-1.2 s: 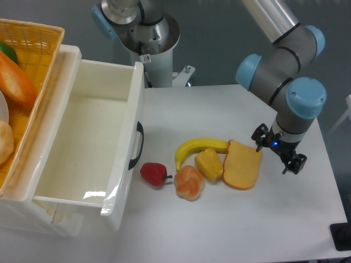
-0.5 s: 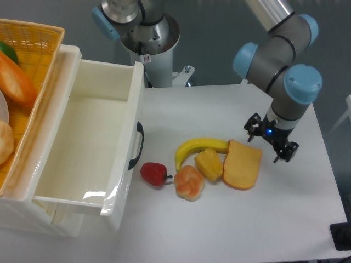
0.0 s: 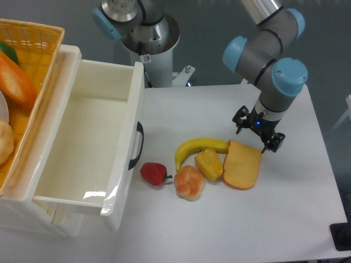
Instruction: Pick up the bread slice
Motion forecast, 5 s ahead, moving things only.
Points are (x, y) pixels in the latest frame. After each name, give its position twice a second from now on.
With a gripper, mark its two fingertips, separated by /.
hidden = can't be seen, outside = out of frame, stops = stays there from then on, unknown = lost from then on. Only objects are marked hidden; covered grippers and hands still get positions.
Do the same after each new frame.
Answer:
bread slice: (242, 165) (242, 165) (243, 166) (244, 168) (246, 169) (246, 169) (246, 169) (246, 169) (251, 169) (274, 167) (300, 165)
gripper: (262, 148)/(239, 131) (254, 154)/(231, 138) (247, 152)/(225, 137) (241, 146)/(238, 144) (240, 144)/(240, 144) (263, 174)/(237, 160) (262, 175)/(236, 162) (246, 169)/(243, 167) (252, 168)/(252, 168) (271, 172)/(271, 172) (302, 167)/(302, 167)

